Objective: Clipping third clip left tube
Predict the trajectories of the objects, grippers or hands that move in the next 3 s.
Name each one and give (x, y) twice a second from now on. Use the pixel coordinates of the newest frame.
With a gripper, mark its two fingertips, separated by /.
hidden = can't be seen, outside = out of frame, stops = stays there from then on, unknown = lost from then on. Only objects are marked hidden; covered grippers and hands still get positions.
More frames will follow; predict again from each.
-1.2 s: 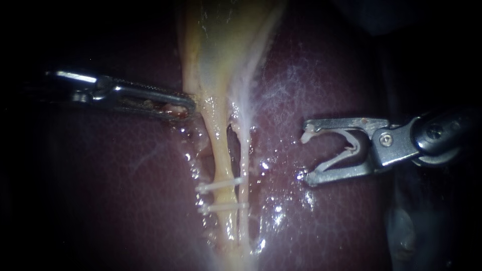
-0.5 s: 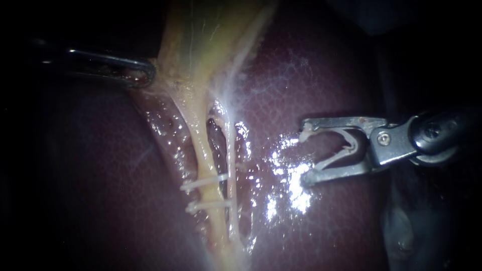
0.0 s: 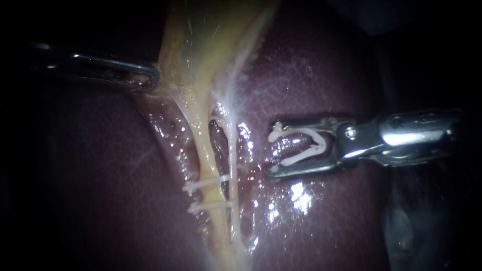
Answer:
white surgical clip: (300, 145) (252, 149) (240, 160) (230, 158) (206, 152) (201, 140) (201, 138)
right gripper: (271, 127)/(269, 174) (230, 133)/(224, 177) (222, 145)/(212, 183) (210, 147)/(203, 179) (181, 141)/(178, 170) (173, 135)/(170, 152) (170, 138)/(168, 146)

